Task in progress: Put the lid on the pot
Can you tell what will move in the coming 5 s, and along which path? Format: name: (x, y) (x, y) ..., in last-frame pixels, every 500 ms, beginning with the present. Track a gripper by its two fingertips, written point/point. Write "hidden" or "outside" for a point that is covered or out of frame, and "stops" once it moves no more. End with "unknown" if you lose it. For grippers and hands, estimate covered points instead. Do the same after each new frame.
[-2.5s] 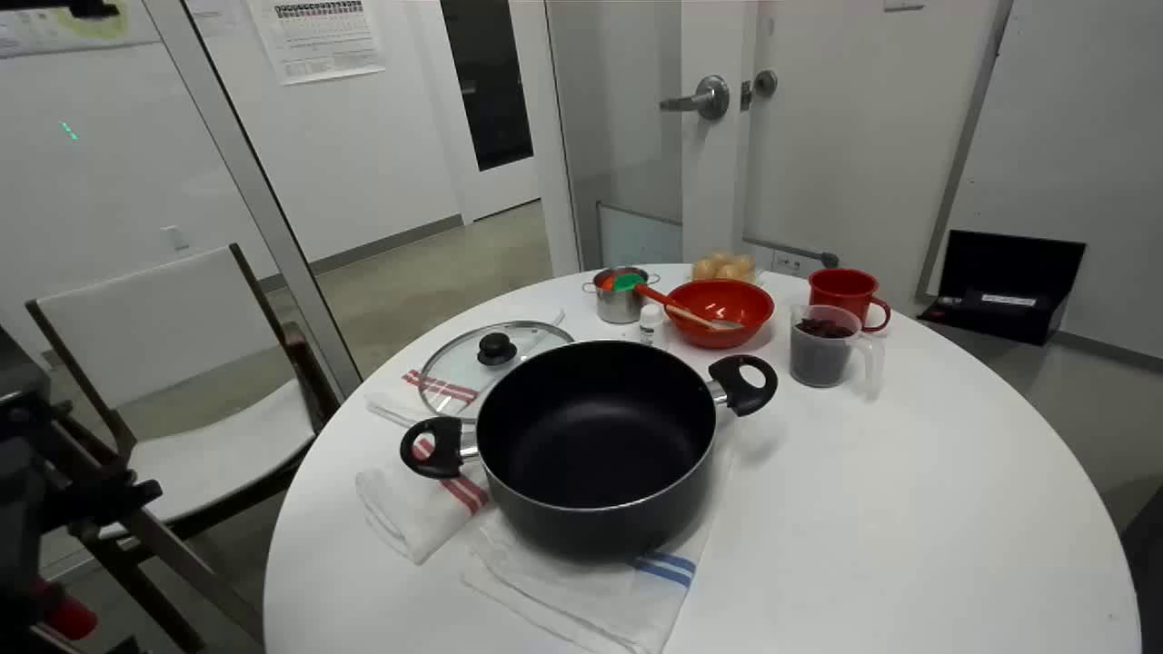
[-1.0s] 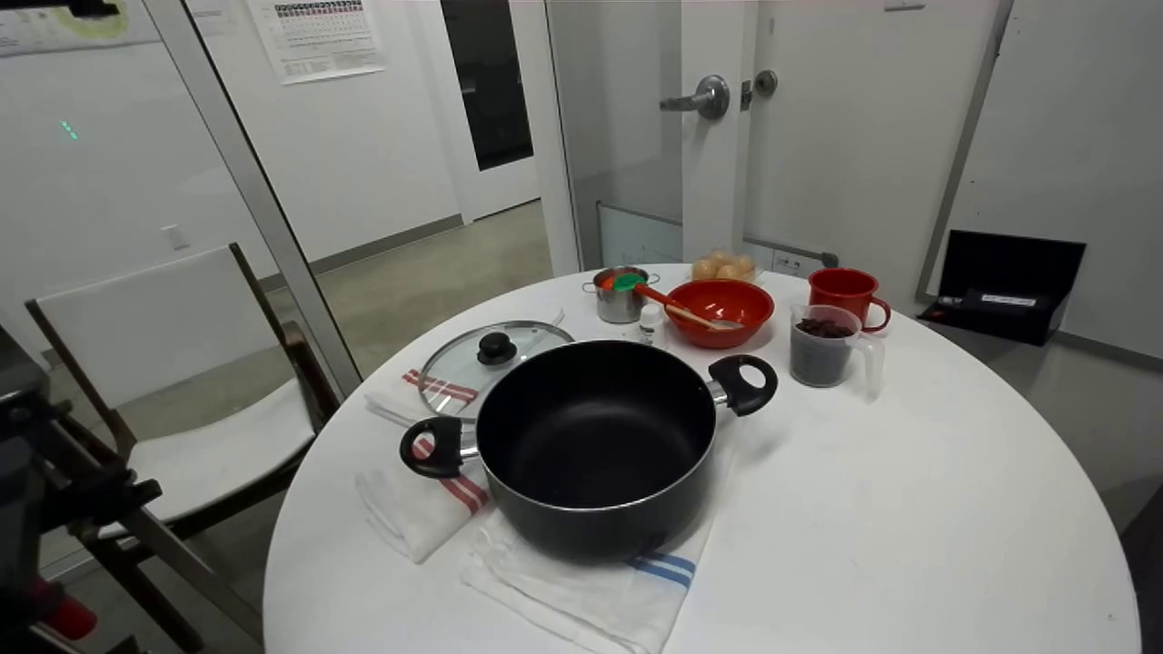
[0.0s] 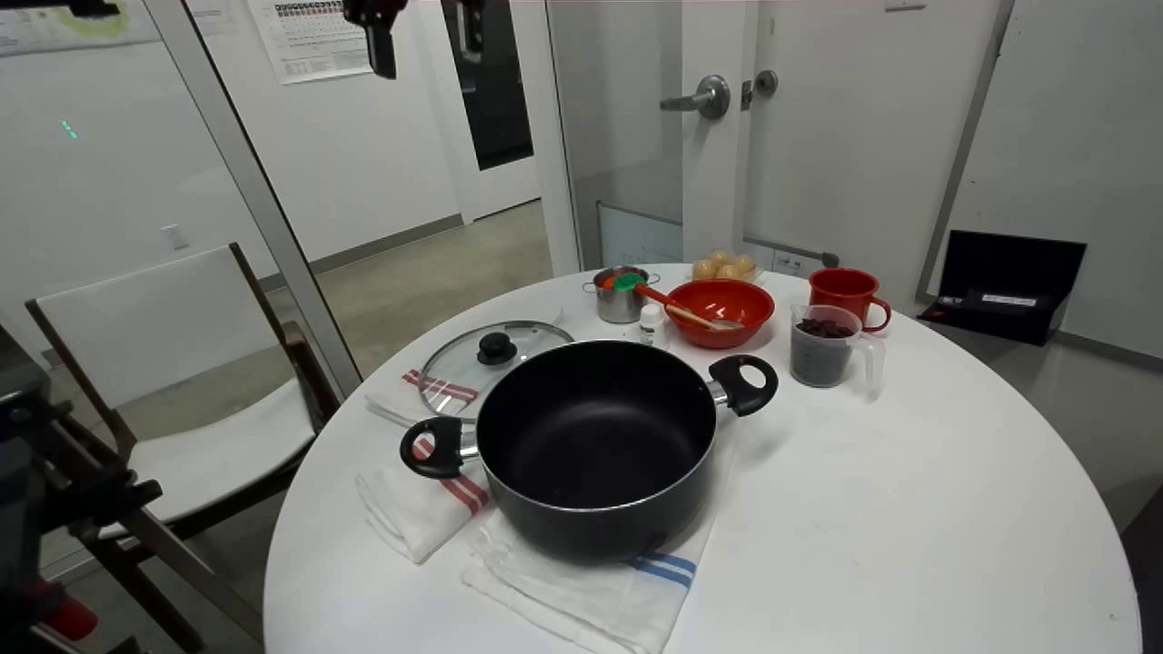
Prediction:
gripper: (471, 57)/(392, 75) (492, 119)/(418, 133) (488, 138)/(416, 148) (458, 208)/(391, 212) (479, 259)/(417, 261) (500, 293)/(442, 293) (518, 320)/(462, 321) (524, 340)/(469, 340) (523, 352)/(475, 352) (515, 348)/(486, 348) (512, 333)/(484, 334)

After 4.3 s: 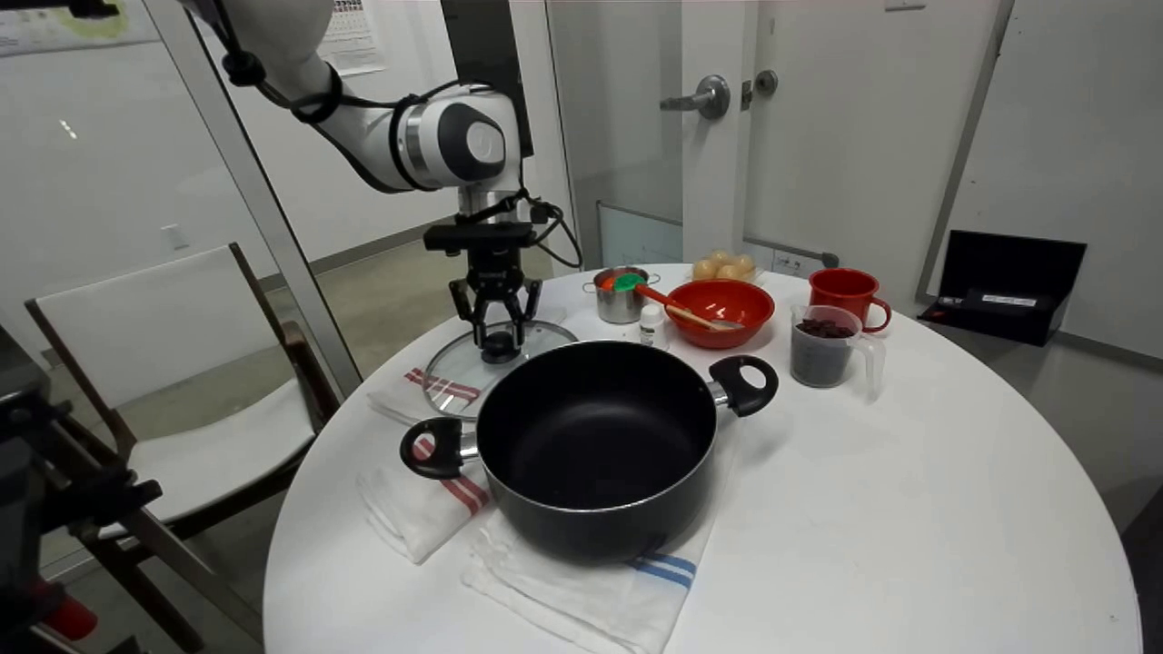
glass lid with black knob: (502, 369) (503, 362) (493, 340) (486, 325) (483, 315) (497, 325) (522, 342) (545, 353) (569, 366) (592, 383) (596, 409)
gripper: (516, 349)/(485, 349) (515, 341)/(487, 342) (504, 315)/(475, 317) (498, 294)/(467, 296) (490, 282)/(457, 282) (509, 294)/(474, 289) (538, 312)/(505, 300) (557, 324)/(524, 307) (588, 332)/(555, 314) (605, 361)/(573, 341) (610, 386)/(579, 365)

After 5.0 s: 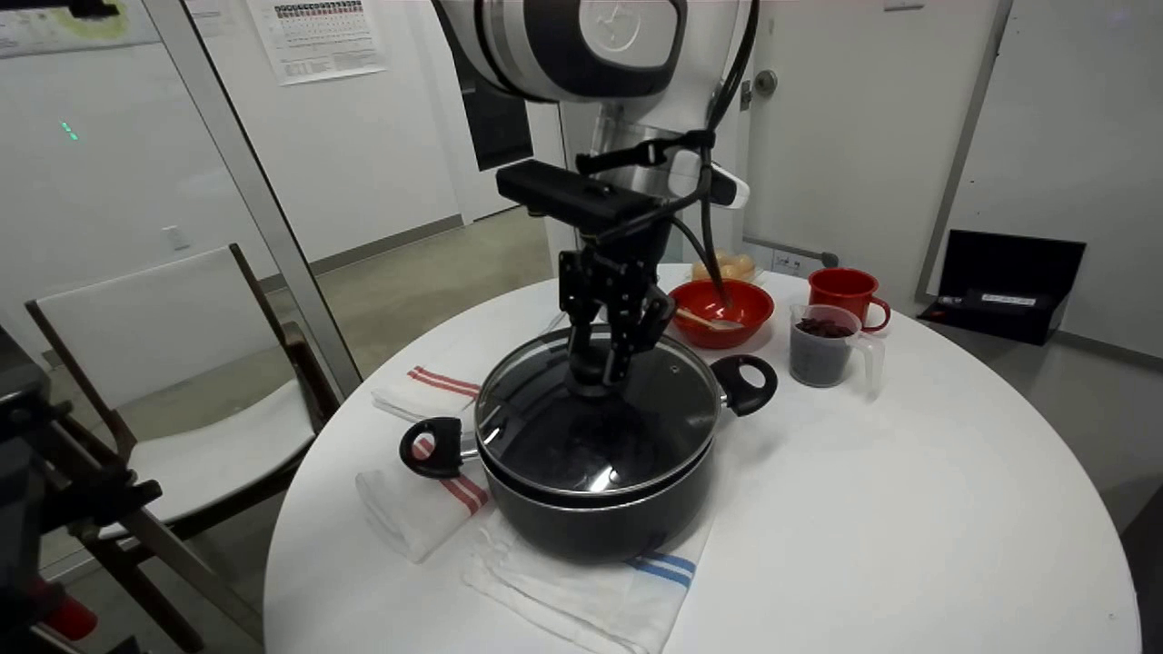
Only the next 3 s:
gripper: (610, 386)/(579, 365) (610, 389)/(579, 367) (605, 395)/(574, 373) (605, 396)/(575, 374) (608, 398)/(579, 376) (608, 398)/(578, 375) (620, 377)/(567, 340)

